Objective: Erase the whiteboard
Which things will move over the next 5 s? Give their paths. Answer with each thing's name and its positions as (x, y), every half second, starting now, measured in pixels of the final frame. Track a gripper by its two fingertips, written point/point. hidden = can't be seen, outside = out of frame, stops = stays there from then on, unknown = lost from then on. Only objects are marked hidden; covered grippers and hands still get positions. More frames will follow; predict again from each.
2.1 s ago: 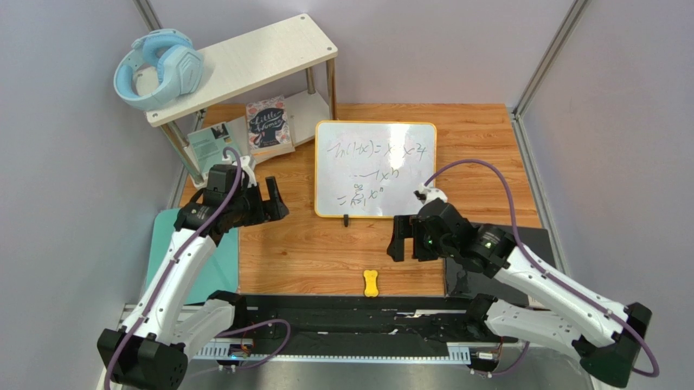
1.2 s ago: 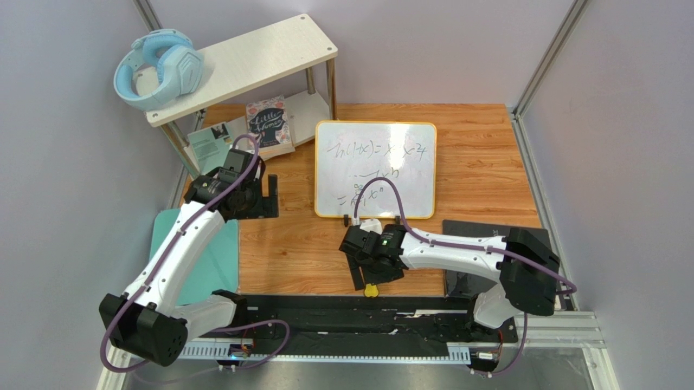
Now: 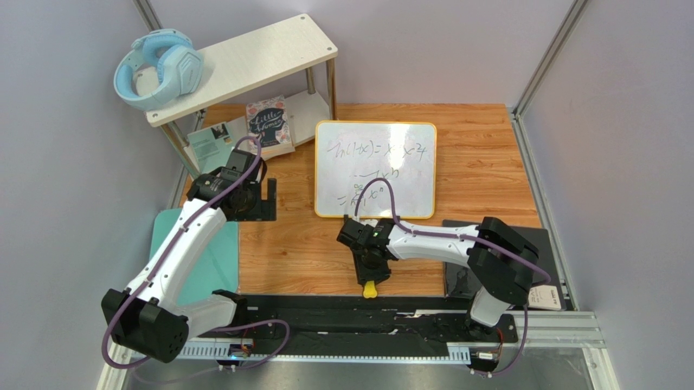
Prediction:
yellow bone-shaped eraser: (370, 284) (370, 283) (377, 212) (389, 181) (394, 170) (391, 158) (387, 143) (374, 143) (342, 156) (334, 162) (332, 162)
robot's left gripper: (236, 218)/(269, 217) (244, 216)/(276, 217) (286, 183)/(312, 185) (315, 145)/(334, 144) (329, 132)/(341, 131) (330, 131)/(332, 131) (334, 131)/(334, 131) (331, 137)/(331, 137) (329, 140)/(329, 140) stops
robot's right gripper: (363, 284)/(373, 282) (365, 283)/(369, 282) (374, 210)/(379, 210) (388, 179)/(393, 179) (393, 169)/(397, 170) (391, 158)/(395, 158) (387, 139)/(392, 139) (372, 139)/(376, 139) (341, 157)/(345, 156) (334, 163)/(338, 161) (326, 166)/(330, 164)

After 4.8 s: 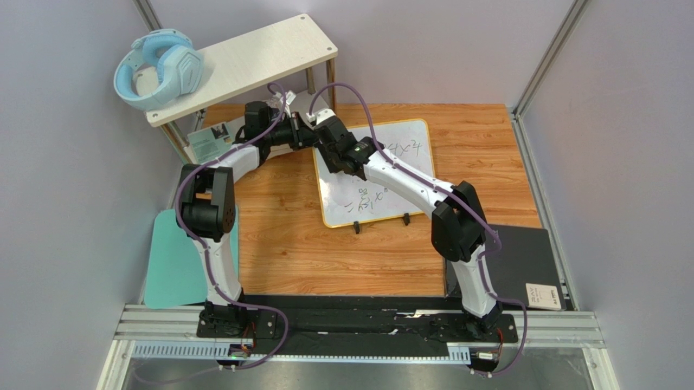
yellow bone-shaped eraser: (333, 161) (331, 164) (377, 150) (346, 161) (344, 165) (374, 151) (368, 151) (409, 145) (399, 139) (407, 135) (424, 137)
robot's right gripper: (332, 163)/(336, 161) (329, 165)/(333, 163) (376, 149)/(380, 148) (355, 157)/(359, 156) (332, 171)/(336, 170) (381, 148)/(385, 147) (359, 155)/(363, 154) (424, 144)/(428, 145) (390, 142)/(394, 141) (398, 136)/(402, 136) (425, 133)/(429, 134)

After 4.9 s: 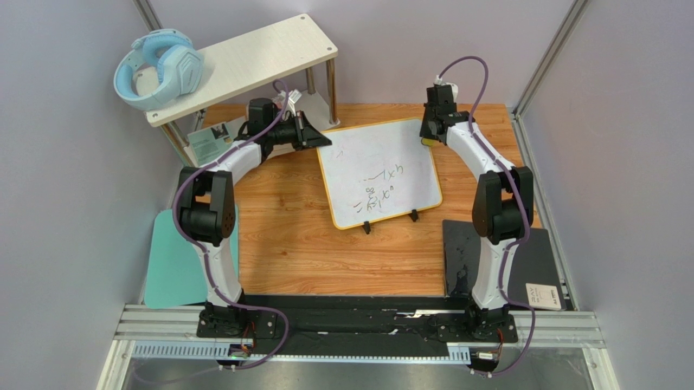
yellow bone-shaped eraser: (428, 133) (394, 161) (372, 175) (385, 178) (416, 167) (397, 161) (390, 164) (356, 196) (384, 189) (401, 184) (399, 174)
robot's right gripper: (426, 133)/(430, 134) (393, 162)/(397, 161) (359, 182)/(363, 180) (382, 174)/(387, 173) (422, 170)/(426, 170) (400, 159)/(404, 158) (402, 156)/(406, 155) (351, 200)/(355, 198) (385, 187)/(389, 187) (407, 184)/(412, 183) (398, 178)/(402, 177)

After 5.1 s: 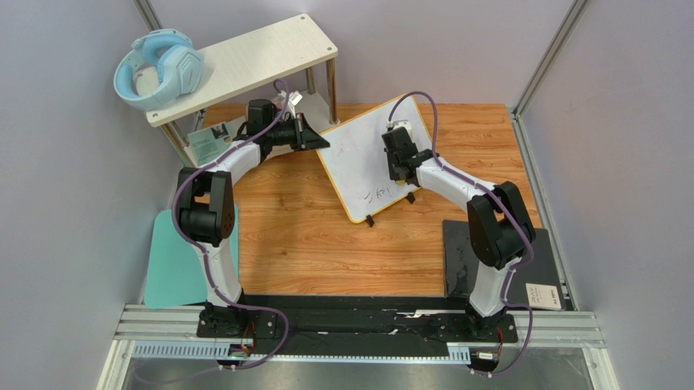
yellow bone-shaped eraser: (399, 171) (396, 160) (378, 185) (358, 194) (401, 176) (384, 189) (364, 196) (365, 198) (389, 188) (386, 195) (372, 199)
robot's right gripper: (399, 172)/(403, 171) (393, 160)/(397, 160) (384, 191)/(389, 190) (361, 193)/(365, 191) (400, 172)/(405, 172) (379, 188)/(384, 187) (350, 198)/(354, 195) (359, 192)/(363, 190) (385, 181)/(390, 181) (384, 190)/(389, 189) (368, 198)/(372, 197)

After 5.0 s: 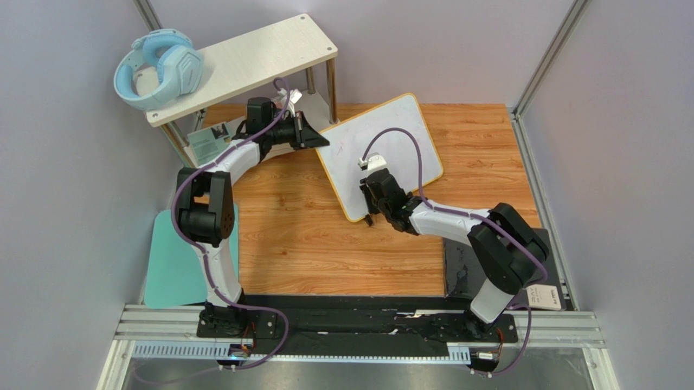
yellow bone-shaped eraser: (371, 199) (356, 186) (342, 148) (344, 127) (340, 158) (329, 211) (326, 250) (322, 258) stops
robot's left gripper: (328, 143)/(328, 143) (326, 141)/(326, 141) (327, 142)/(327, 142) (327, 142)/(327, 142) (327, 143)/(327, 143) (331, 139)/(331, 139) (329, 142)/(329, 142) (322, 147)/(322, 147) (318, 151)/(320, 151) (313, 155)/(317, 156) (305, 159)/(314, 162)
robot's right gripper: (367, 198)/(371, 197) (355, 187)/(359, 185) (335, 139)/(339, 137) (347, 112)/(352, 111) (334, 147)/(338, 146) (336, 196)/(340, 193) (326, 261)/(337, 246) (328, 250)/(350, 228) (371, 209)/(390, 202) (380, 215)/(380, 215) (380, 221)/(380, 221)

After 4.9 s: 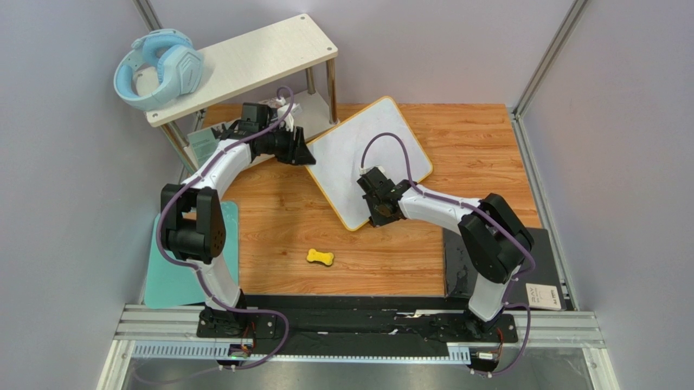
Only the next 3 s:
robot's left gripper: (308, 159)/(315, 161) (288, 149)/(303, 154) (267, 141)/(288, 147) (258, 155)/(287, 161) (251, 157)/(282, 163) (249, 162)/(280, 167) (253, 164)/(283, 170)
robot's right gripper: (382, 221)/(382, 221) (362, 226)/(362, 226) (359, 223)/(359, 223) (374, 219)/(374, 219) (363, 224)/(363, 224) (344, 226)/(344, 226) (362, 187)/(396, 175)

